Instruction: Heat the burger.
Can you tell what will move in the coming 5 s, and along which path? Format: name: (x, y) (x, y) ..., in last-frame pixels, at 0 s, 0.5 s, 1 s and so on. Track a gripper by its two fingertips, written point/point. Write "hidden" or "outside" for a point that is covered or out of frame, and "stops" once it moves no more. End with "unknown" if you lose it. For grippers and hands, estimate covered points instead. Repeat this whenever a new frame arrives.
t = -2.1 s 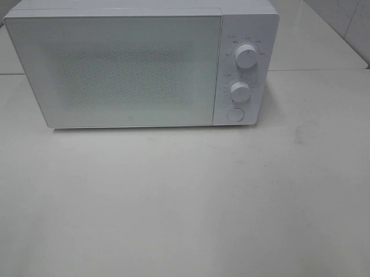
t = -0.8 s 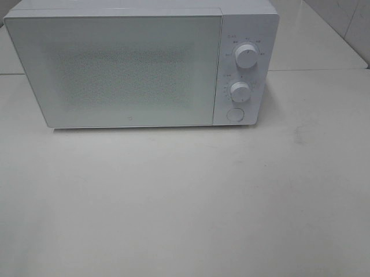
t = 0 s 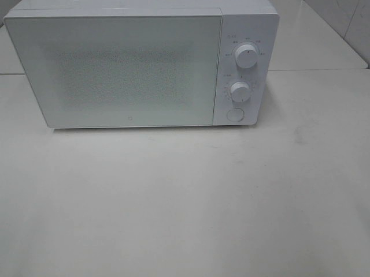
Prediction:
black robot gripper: outside outside (360, 62)/(365, 62) (322, 81)/(329, 80) (283, 103)/(289, 103) (254, 117)/(259, 117) (242, 124)/(246, 125) (246, 127)/(249, 129) (251, 131)/(252, 134) (251, 133)/(252, 137) (246, 131)/(247, 135)

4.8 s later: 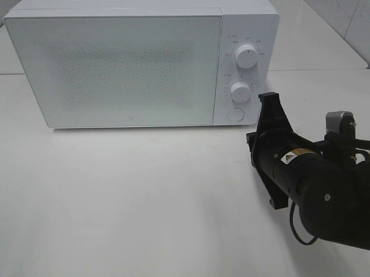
white microwave door: (120, 71) (120, 71) (120, 71) (120, 71) (120, 71) (120, 71) (116, 81) (95, 107) (77, 119) (74, 120) (74, 120)
black robot gripper: (248, 134)/(249, 138) (242, 125)/(243, 130) (237, 117)/(237, 122) (235, 116)/(235, 120) (234, 114)/(235, 118) (235, 113)/(235, 117) (234, 112)/(235, 116) (234, 112)/(235, 116) (234, 112)/(235, 116) (228, 115)/(228, 119) (221, 124)/(220, 127)

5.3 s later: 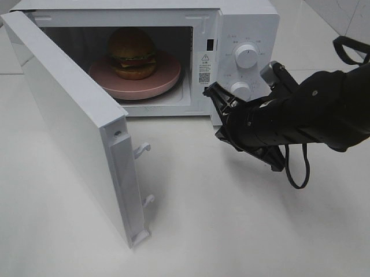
black robot gripper: (219, 132)/(216, 135) (210, 153)/(206, 156) (221, 158)/(218, 163) (239, 156)/(238, 165) (240, 155)/(239, 165) (231, 147)/(227, 160) (209, 121)/(206, 138) (184, 102)/(182, 119) (171, 97)/(169, 115) (157, 92)/(156, 111) (152, 91)/(151, 107)

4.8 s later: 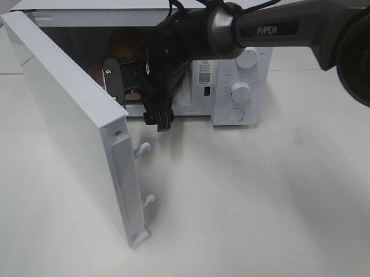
pink plate: (135, 75) (138, 76) (141, 78) (137, 84) (130, 92) (136, 97) (150, 105) (168, 115) (193, 125) (234, 141) (282, 155)
burger: (132, 54) (135, 55) (137, 57) (132, 65) (124, 77) (130, 80) (142, 82) (159, 86) (185, 92) (222, 104) (265, 113)
black robot gripper: (150, 90)/(149, 109) (154, 92)/(153, 105) (156, 95)/(157, 103) (156, 101)/(157, 108) (154, 109)/(155, 116) (162, 115)/(164, 122) (177, 125)/(179, 132) (196, 137)/(199, 145) (227, 154)/(232, 163) (269, 177)/(275, 189) (315, 196)/(323, 211)

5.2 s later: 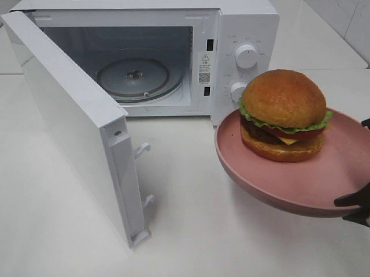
pink plate: (301, 160) (346, 148) (369, 145) (369, 153) hidden hidden hidden hidden hidden (369, 209) (369, 208)
burger: (284, 115) (331, 104) (357, 98) hidden hidden hidden hidden hidden hidden hidden hidden
black robot gripper: (334, 202)/(342, 218) (357, 198)/(364, 215) outside outside outside outside outside (364, 222)/(360, 233) (362, 228)/(354, 240) (362, 218)/(347, 233) (360, 203)/(347, 222)

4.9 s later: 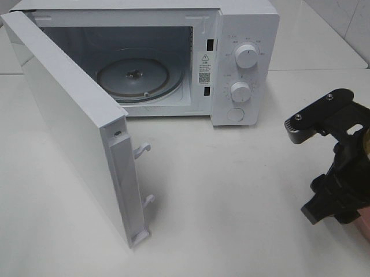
black robot gripper: (358, 203)/(343, 222) (367, 202)/(359, 226) outside outside outside outside outside outside outside outside outside

